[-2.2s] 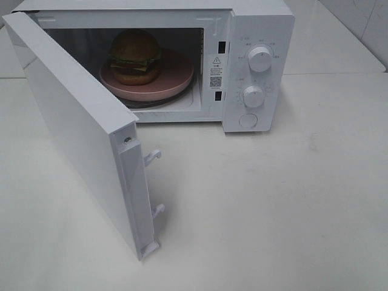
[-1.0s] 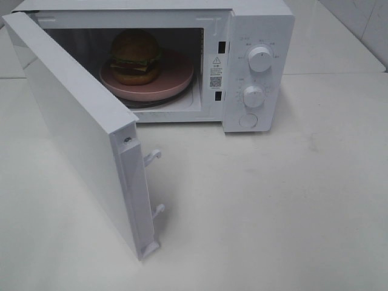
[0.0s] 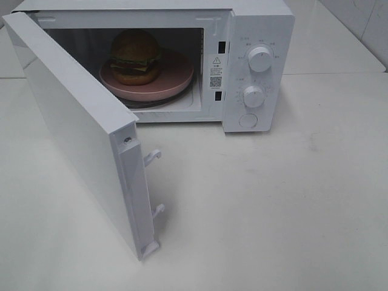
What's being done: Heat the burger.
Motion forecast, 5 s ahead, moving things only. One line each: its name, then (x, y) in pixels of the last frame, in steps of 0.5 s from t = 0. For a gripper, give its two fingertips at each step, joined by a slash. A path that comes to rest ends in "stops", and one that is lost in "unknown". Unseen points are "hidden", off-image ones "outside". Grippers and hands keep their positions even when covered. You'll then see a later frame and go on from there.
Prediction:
white microwave door: (80, 124) (80, 124) (80, 124) (80, 124) (80, 124) (80, 124) (80, 124) (87, 120) (114, 100) (125, 85) (128, 77)
left gripper: outside outside outside outside outside outside outside (50, 104)/(54, 108) (102, 91)/(107, 94) (137, 72)/(143, 74) (165, 64)/(171, 66)

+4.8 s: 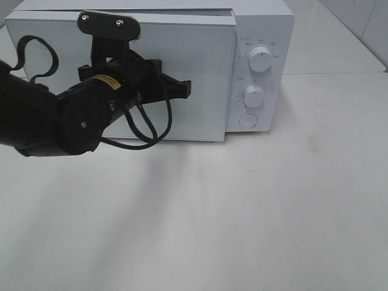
left gripper: (153, 64)/(159, 65) (183, 65)/(189, 66) (193, 69)/(199, 70) (212, 99)/(218, 101) (229, 212)/(236, 209) (165, 181)/(172, 178) (76, 156)/(83, 151) outside outside outside outside

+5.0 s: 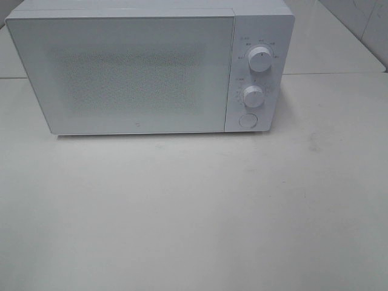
right gripper: outside outside outside outside outside outside (360, 54)/(387, 49) (336, 65)/(386, 64) (322, 96)/(373, 96) (288, 108)/(341, 107) (262, 108)/(314, 107)

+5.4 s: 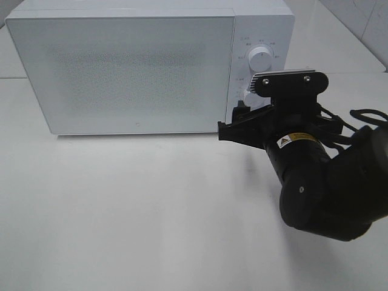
right gripper: (241, 107)/(293, 107) (238, 96)/(285, 95) (232, 96)/(278, 96) (230, 95)/(276, 95) (242, 96)/(264, 96) (242, 96)/(264, 96) (244, 93)/(263, 100) (246, 90)/(261, 104) (252, 87)/(254, 106) stops

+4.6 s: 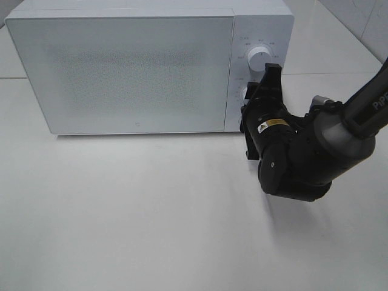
right gripper: (255, 87)/(252, 107) (255, 87)/(252, 107) (251, 85)/(247, 116) (241, 89)/(248, 124) (230, 93)/(249, 132) (244, 113)/(257, 147) (270, 141)/(281, 146) (328, 160)/(340, 147) (383, 159)/(387, 173) outside outside

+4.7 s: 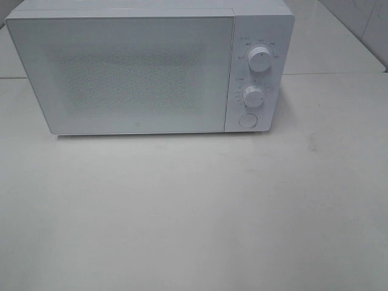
right gripper: outside outside outside outside outside (349, 66)/(386, 63) (332, 84)/(383, 82) (313, 109)/(367, 107) (273, 135)/(330, 133) (263, 133)/(318, 132) (276, 125)/(303, 153)

